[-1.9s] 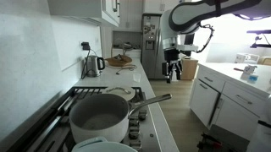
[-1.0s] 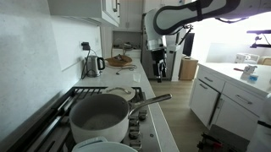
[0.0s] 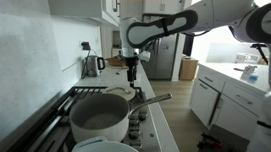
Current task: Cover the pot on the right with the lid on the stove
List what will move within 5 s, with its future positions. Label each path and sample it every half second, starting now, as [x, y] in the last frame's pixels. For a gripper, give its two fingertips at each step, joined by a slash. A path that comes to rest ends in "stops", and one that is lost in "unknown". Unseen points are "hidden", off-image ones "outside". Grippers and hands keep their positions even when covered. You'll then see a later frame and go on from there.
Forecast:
white pot lid with metal handle: [119, 93] [119, 93] [119, 93] [119, 93] [119, 92] [122, 92] [124, 91] [124, 90] [124, 91] [124, 94] [123, 94]
gripper: [135, 80]/[132, 87] [126, 83]/[123, 90] [122, 85]/[120, 92] [120, 85]/[117, 92] [116, 87]/[114, 91] [118, 88]/[117, 90] [123, 87]/[122, 88] [122, 83]/[122, 85] [122, 85]/[121, 87] [120, 90]/[119, 92] [118, 90]/[117, 92]

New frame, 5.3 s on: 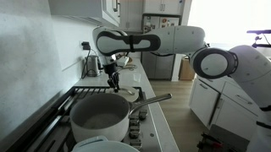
gripper: [118, 90]/[117, 92] [119, 83]/[116, 89] [120, 80]/[116, 86] [121, 84]/[117, 89] [122, 85]/[118, 91] [129, 88]/[125, 93] [132, 92]/[128, 98] [129, 90]/[126, 97] [127, 88]/[123, 96] [126, 88]/[123, 96] [124, 90]/[122, 96]

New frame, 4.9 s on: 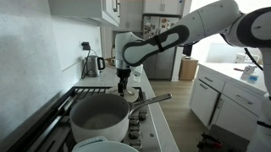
white pot lid with metal handle: [122, 94] [122, 94] [122, 94] [122, 93] [122, 91] [122, 87] [123, 81] [122, 76] [121, 75] [120, 75] [116, 79]
gripper: [125, 90]/[122, 96] [122, 92]/[122, 94] [122, 93]/[122, 94] [123, 91]/[123, 92] [122, 88]/[122, 89] [122, 85]/[122, 85] [124, 79]/[124, 80] [122, 75]/[121, 76] [122, 73]/[122, 74] [120, 73]/[120, 74] [117, 77]/[117, 78]

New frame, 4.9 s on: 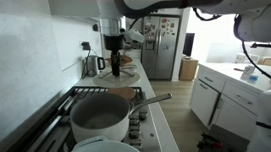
white pot lid with metal handle: [116, 79] [115, 84] [111, 92] [109, 101] [105, 107] [105, 110] [101, 112] [101, 111] [103, 108] stops
gripper: [117, 76]/[117, 77] [115, 82]/[115, 83] [112, 89]/[112, 90] [110, 98]/[110, 100] [106, 103]/[107, 104] [105, 106]/[106, 107] [101, 107]/[101, 108] [100, 106]/[101, 108] [104, 102]/[105, 103] stops

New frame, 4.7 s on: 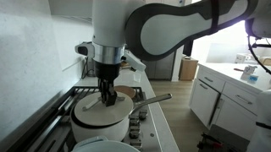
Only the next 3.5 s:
gripper: [104, 102]/[105, 104] [103, 103]/[104, 105] [103, 104]/[103, 106] [100, 95]/[105, 105] [100, 86]/[108, 102] [109, 76]/[113, 89] [123, 67]/[124, 76] [133, 63]/[133, 71]

